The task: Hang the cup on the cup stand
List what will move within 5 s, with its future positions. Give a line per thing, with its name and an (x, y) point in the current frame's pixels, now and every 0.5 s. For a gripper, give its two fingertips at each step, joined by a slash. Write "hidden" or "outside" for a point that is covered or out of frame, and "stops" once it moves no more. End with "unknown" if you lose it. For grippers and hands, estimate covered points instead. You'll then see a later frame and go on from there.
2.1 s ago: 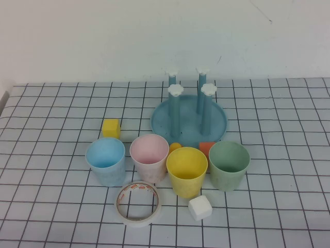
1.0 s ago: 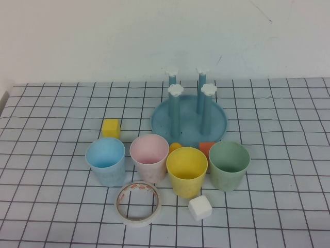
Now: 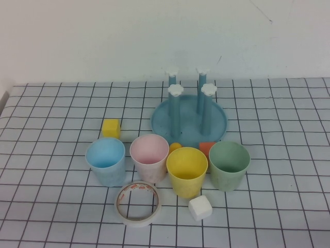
light blue cup: (106, 162) (106, 162) (106, 162) (106, 162) (107, 162) (95, 150) (67, 120) (50, 85) (107, 62) (118, 66) (112, 62)
robot's left gripper: outside outside (52, 110)/(52, 110) (80, 132)/(104, 143) (93, 156)/(113, 163) (96, 145)/(97, 145) (61, 97)/(62, 98) (13, 80)/(14, 80) (96, 45)/(97, 45) (78, 39)/(79, 39) (76, 38)/(77, 39)
robot's right gripper: outside outside outside outside outside outside outside outside (305, 194)/(305, 194) (222, 83)/(228, 101) (123, 34)/(139, 65)

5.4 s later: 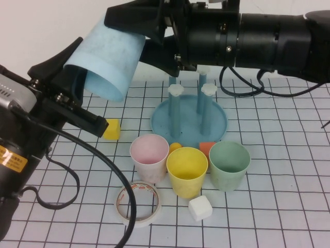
light blue cup: (107, 59) (107, 61) (107, 62) (131, 44) (172, 13) (173, 28) (171, 41) (172, 66) (170, 84) stops
robot's left gripper: (85, 42)/(85, 42) (88, 42)/(89, 43) (89, 42)/(93, 44) (71, 30)/(103, 46) (51, 94)/(72, 100) (7, 161)/(7, 161) (11, 167)/(11, 167) (11, 167)/(12, 167) (11, 167)/(11, 167) outside outside
robot's right gripper: (108, 17)/(127, 47) (100, 15)/(118, 43) (101, 17)/(117, 42) (118, 6)/(133, 31) outside (151, 24)/(171, 3) (155, 33)/(178, 23) (162, 45)/(186, 37) outside outside outside

